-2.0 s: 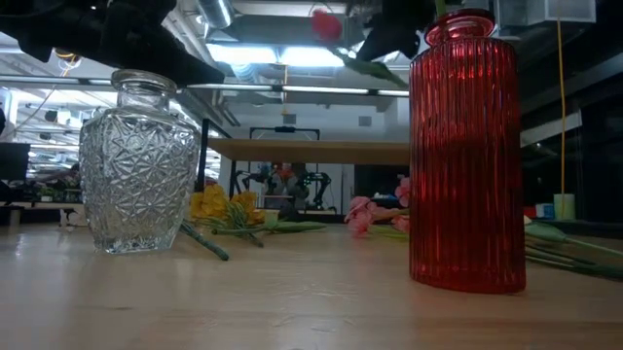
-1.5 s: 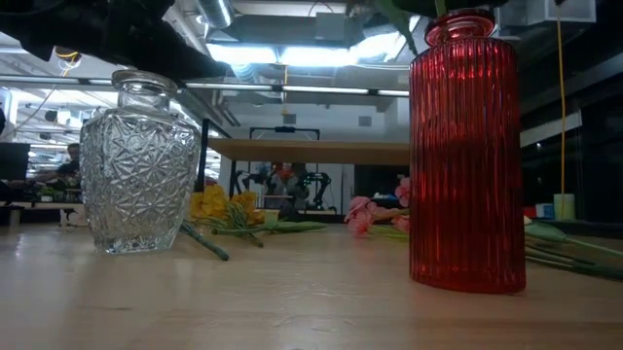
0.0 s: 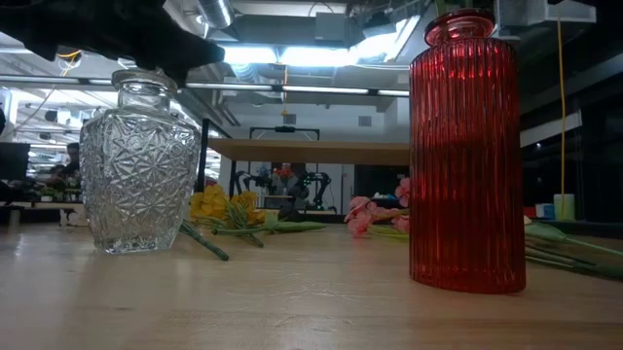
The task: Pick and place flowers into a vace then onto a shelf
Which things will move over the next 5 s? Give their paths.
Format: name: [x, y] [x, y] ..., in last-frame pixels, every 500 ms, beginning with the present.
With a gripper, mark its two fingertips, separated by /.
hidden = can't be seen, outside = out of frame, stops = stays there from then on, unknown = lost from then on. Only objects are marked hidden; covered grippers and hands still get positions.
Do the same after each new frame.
robot's left gripper: [225, 55]/[225, 55] [227, 58]/[226, 58] [226, 62]/[225, 62] [225, 73]/[225, 73] [226, 77]/[226, 77] [226, 77]/[226, 76] [226, 76]/[226, 76] [226, 77]/[226, 76] [223, 86]/[223, 85] stops

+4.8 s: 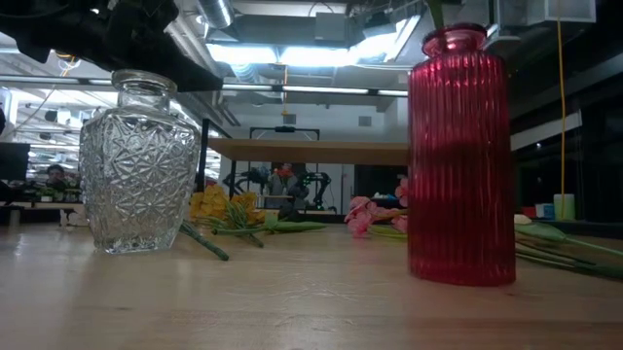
red ribbed glass vase: [460, 160] [467, 164] [471, 166] stops
pink-red tulip with green stem: hidden hidden [448, 8] [448, 8] [447, 8] [445, 10] [443, 12] [453, 14] [462, 16] [463, 19] [463, 24]

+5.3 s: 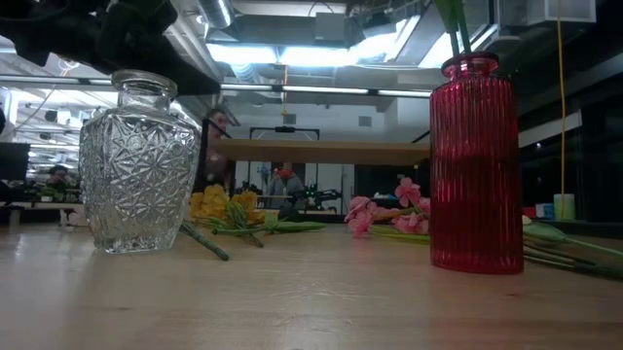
white flower bunch with dark green stem: [171, 221] [171, 221] [171, 221] [171, 221] [171, 221] [171, 221] [171, 221] [171, 221] [171, 221] [171, 218] [169, 206]
robot's left gripper: [221, 89]/[221, 89] [223, 78]/[223, 78] [185, 85]/[185, 85] [140, 118]/[139, 118] [142, 143]/[139, 143] [165, 140]/[145, 144] [151, 168]/[124, 175] [153, 188]/[124, 196] [143, 220]/[111, 231] [141, 218]/[128, 222] [133, 214]/[133, 214]
robot's right gripper: outside outside [425, 25]/[424, 35] [403, 28]/[405, 36] [401, 32]/[402, 40] stops

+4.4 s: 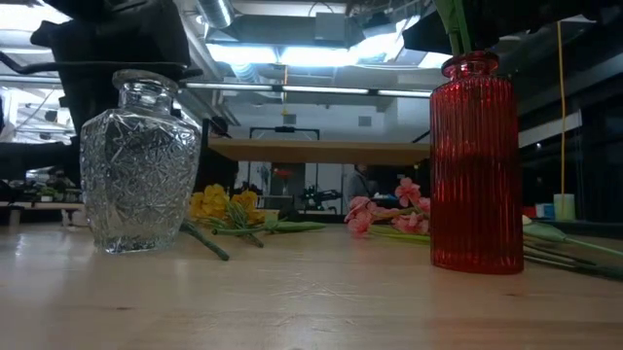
white flower bunch with dark green stem: [171, 221] [169, 209] [167, 196] [169, 177] [186, 127] [206, 94] [235, 73] [270, 53] [305, 33] [320, 26] [330, 22]
robot's left gripper: [144, 216]/[127, 223] [136, 215]/[135, 215] [128, 193]/[128, 193] [138, 147]/[138, 148] [177, 101]/[177, 101] [196, 77]/[196, 77] [231, 53]/[231, 53] [266, 30]/[266, 30] [295, 13]/[294, 14] outside outside
robot's right gripper: [401, 35]/[403, 42] [401, 35]/[403, 42] [401, 35]/[403, 42] [401, 35]/[403, 42] [401, 34]/[403, 42] [401, 33]/[403, 42] [387, 5]/[387, 18] [380, 2]/[378, 16] [378, 6]/[376, 20] outside/[365, 11] outside/[347, 10]

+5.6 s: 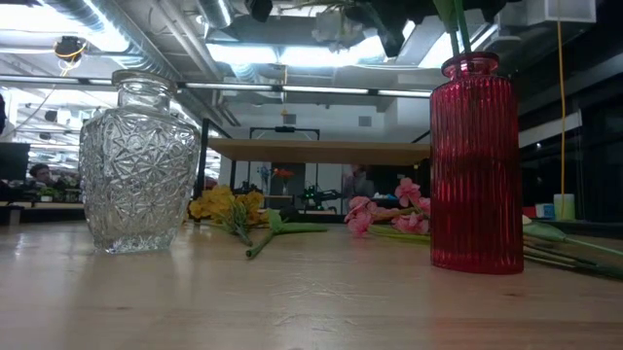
white flower bunch with dark green stem: [343, 17] [366, 5] [375, 4] [385, 4] [399, 5] [438, 4] hidden hidden hidden [492, 2] [491, 3]
robot's left gripper: outside outside outside outside [262, 10]/[262, 10] outside outside stops
robot's right gripper: outside/[346, 12] [347, 4]/[347, 5] [352, 9]/[352, 9] [366, 20]/[366, 21] [376, 23]/[376, 23] outside outside outside outside outside outside

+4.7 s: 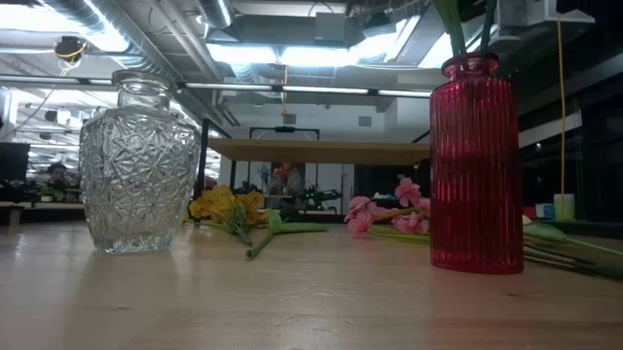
white flower bunch with dark green stem: [492, 2] [491, 4] [491, 10] [487, 15] [482, 20] [477, 30] [475, 37] stops
robot's left gripper: outside outside outside outside outside outside outside outside [261, 24]/[261, 24] [250, 58]/[250, 58] [245, 88]/[245, 88]
robot's right gripper: outside outside outside outside outside outside outside/[479, 14] outside/[481, 24] [506, 24]/[483, 37] [493, 32]/[491, 33] [459, 72]/[458, 72]

